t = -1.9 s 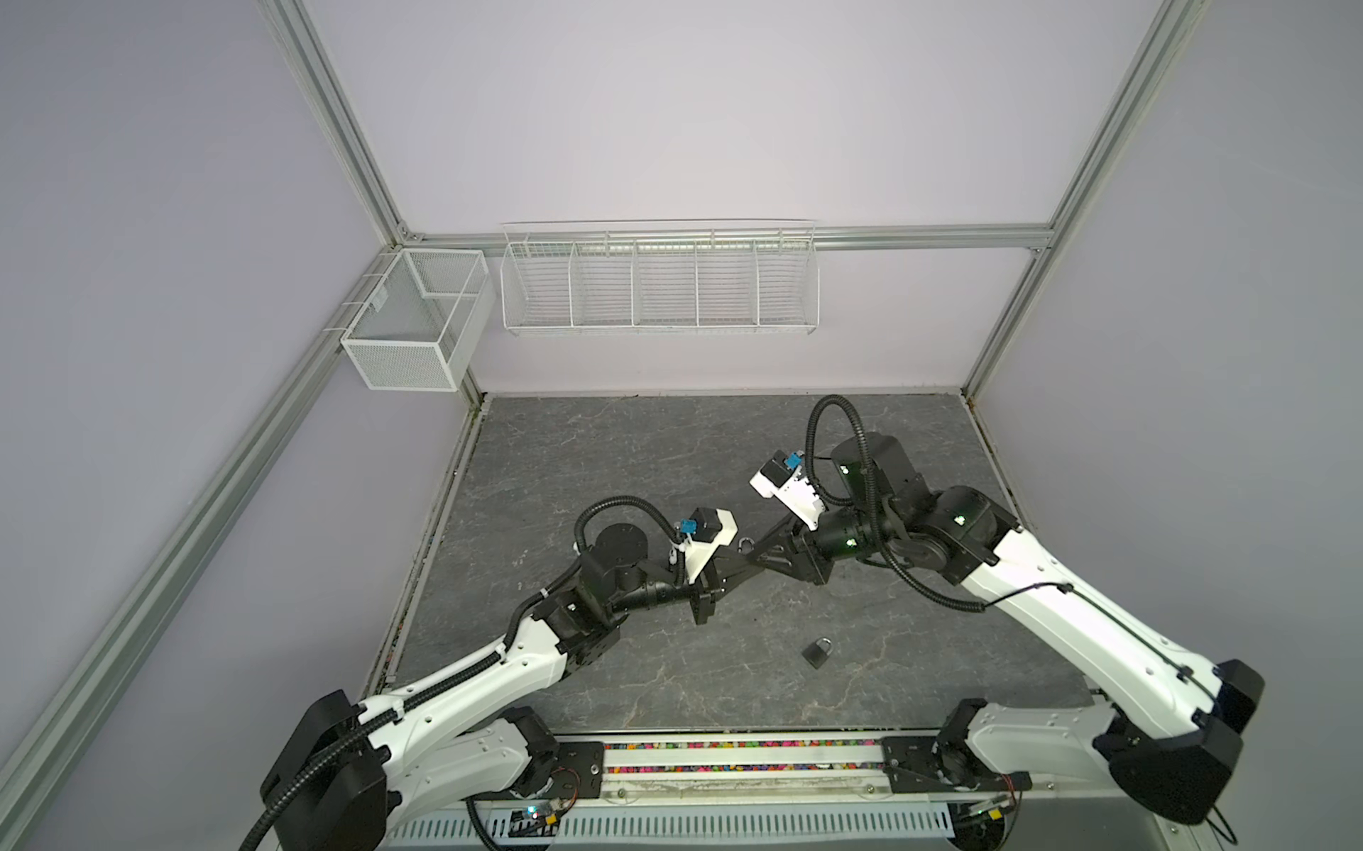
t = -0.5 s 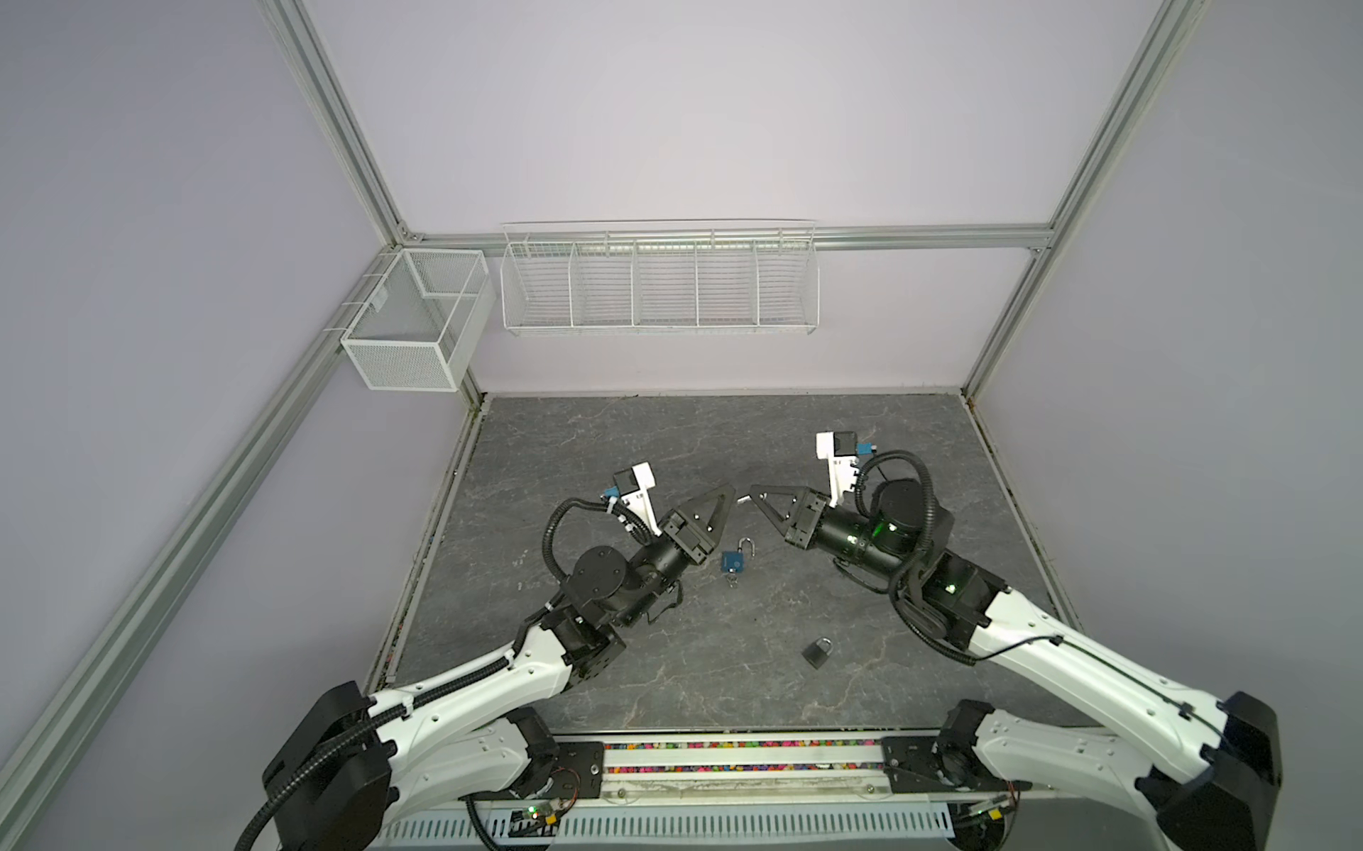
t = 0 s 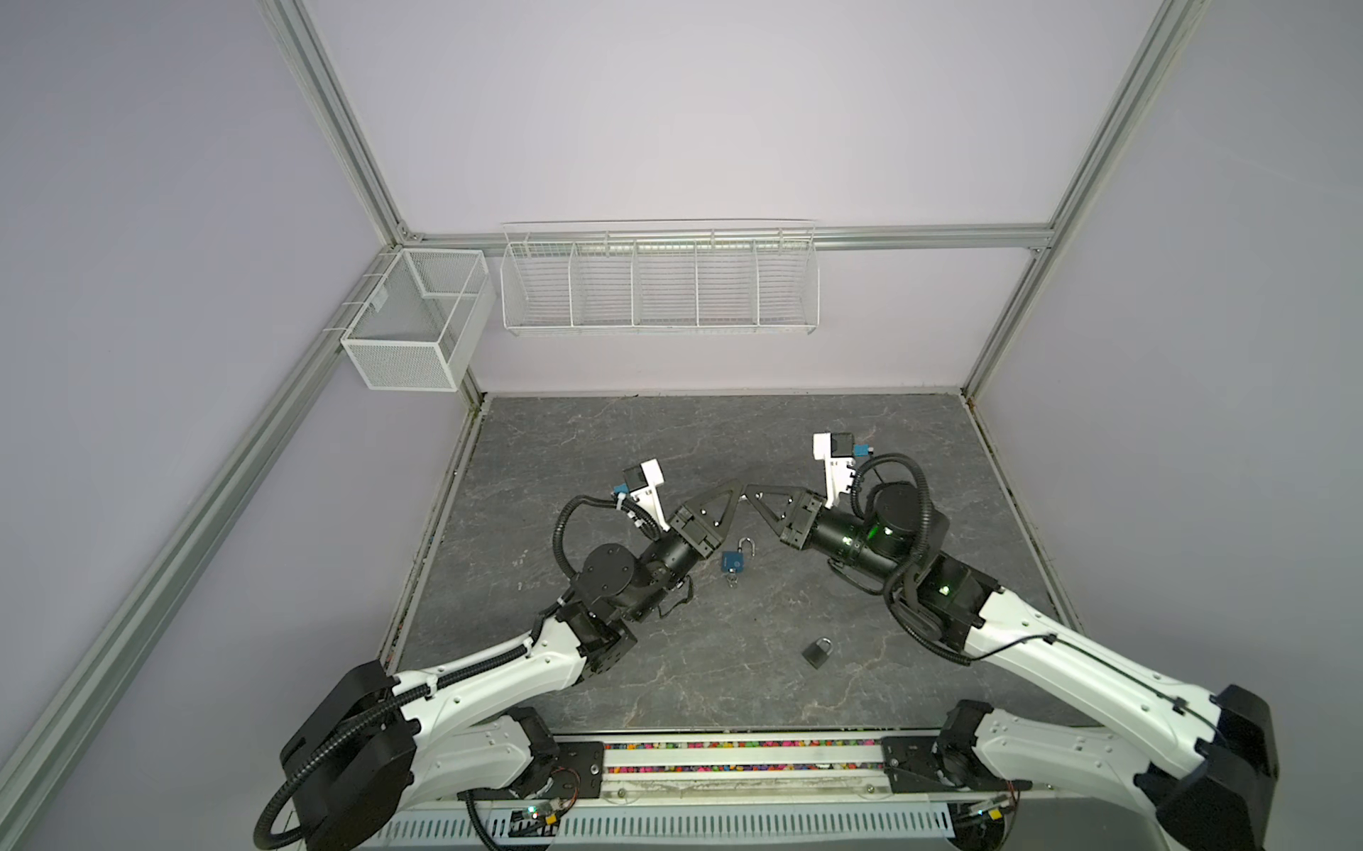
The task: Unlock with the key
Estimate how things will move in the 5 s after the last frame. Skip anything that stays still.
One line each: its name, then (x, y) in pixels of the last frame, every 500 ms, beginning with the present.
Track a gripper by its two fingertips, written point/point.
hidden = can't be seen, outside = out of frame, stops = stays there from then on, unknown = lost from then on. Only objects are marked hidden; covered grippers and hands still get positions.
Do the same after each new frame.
small silver key: (743, 498) (745, 496) (748, 480) (763, 503) (768, 515) (769, 518) (774, 521) (836, 524) hidden hidden hidden
robot's left gripper: (737, 487)/(740, 485) (743, 488)/(745, 487) (735, 478)/(736, 477) (760, 489)/(762, 490) (766, 508)/(768, 509) (768, 505)/(770, 506) (770, 502)/(772, 503) (756, 501)/(785, 510) (802, 626)/(837, 652) (811, 639)/(842, 668) (810, 648)/(828, 666)
robot's right gripper: (746, 491)/(747, 491) (748, 490)/(749, 490) (763, 493)/(776, 492) (774, 526)/(778, 511) (769, 526)/(769, 519) (768, 528)/(767, 525) (770, 525)/(770, 524) (832, 527)/(833, 527) (896, 587)/(897, 588) stops

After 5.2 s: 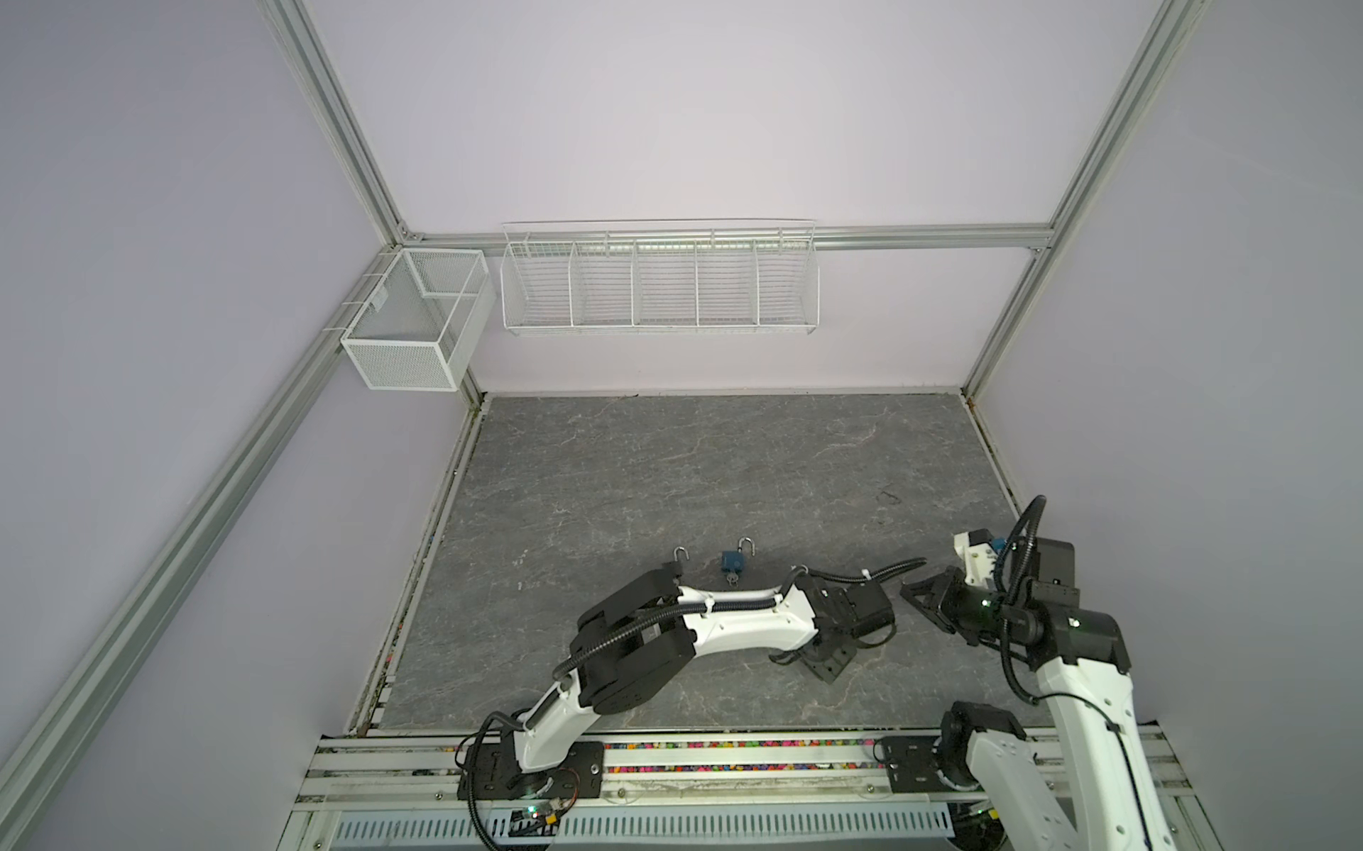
robot's left gripper: (810, 649)/(826, 664) (784, 599)/(801, 604) (723, 553)/(734, 541) (719, 549)/(726, 534) (716, 545)/(723, 531) (715, 544)/(722, 529) (715, 543)/(722, 528) (714, 543)/(721, 528) (710, 544)/(718, 530) stops
robot's right gripper: (903, 593)/(904, 594) (887, 594)/(888, 595) (788, 579)/(790, 578) (744, 564)/(746, 563) (741, 562)/(743, 562) (740, 556)/(741, 556) (740, 557)/(742, 557) (736, 555)/(738, 555) (726, 553)/(728, 553) (715, 546)/(717, 546) (714, 550)/(716, 549)

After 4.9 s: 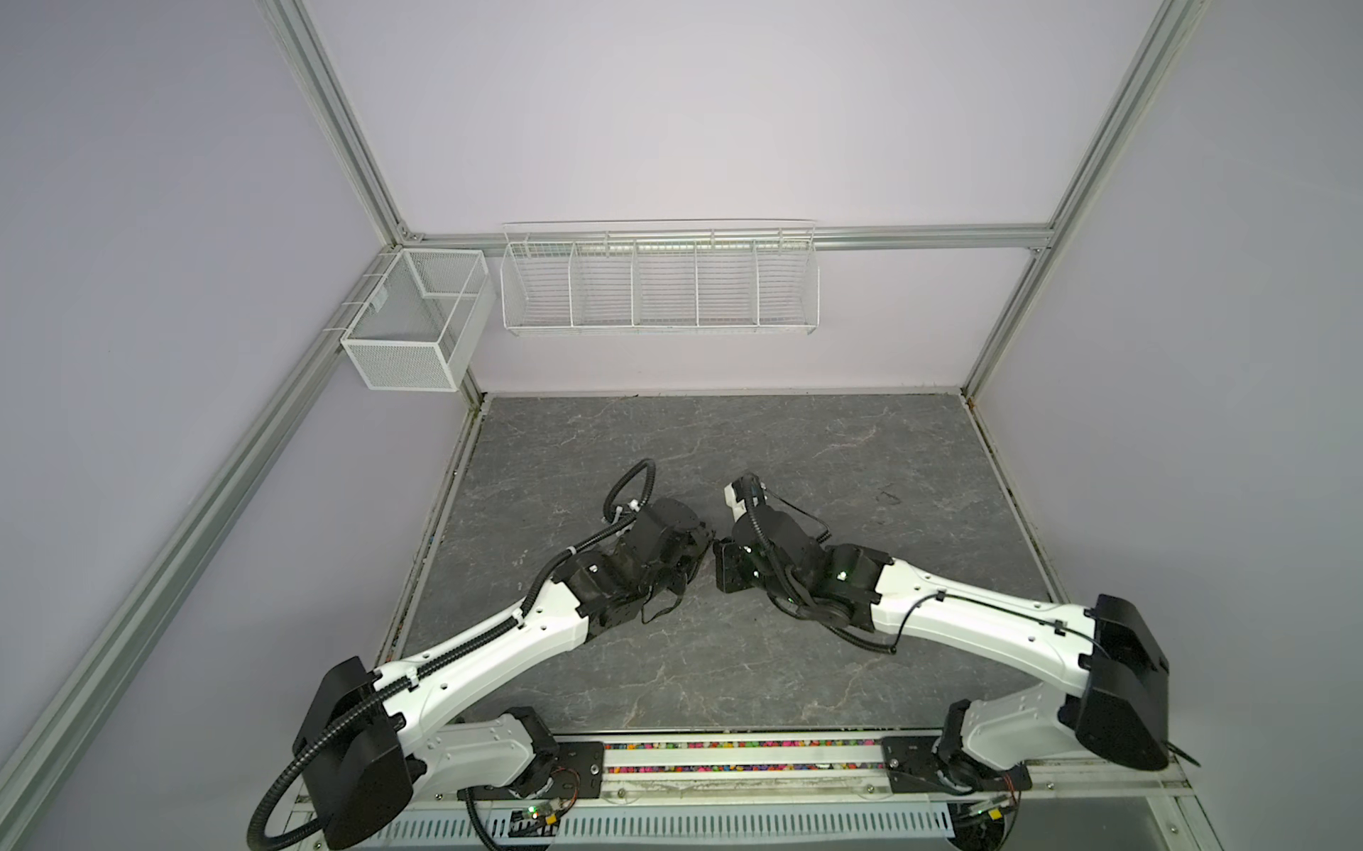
black padlock: (707, 538) (707, 536) (709, 529) (711, 523) (732, 531) (747, 539) (755, 542) (759, 543) (765, 549) hidden hidden
robot's left gripper: (703, 542)/(709, 527) (703, 539)/(709, 524) (707, 532)/(712, 517) (716, 533)/(722, 519) (711, 532)/(726, 529) (739, 536)/(755, 544) (743, 539)/(759, 549) (743, 542)/(759, 553) (744, 542)/(760, 553) (781, 591)/(797, 596) (764, 598)/(813, 613)
robot's right gripper: (713, 549)/(715, 548) (711, 544)/(712, 544) (713, 536)/(715, 536) (724, 540)/(726, 540) (759, 497)/(797, 493) (745, 524)/(793, 511) (753, 519)/(806, 504) (762, 518)/(815, 502) (785, 533)/(839, 521) (880, 536)/(931, 548) (901, 532)/(951, 549)

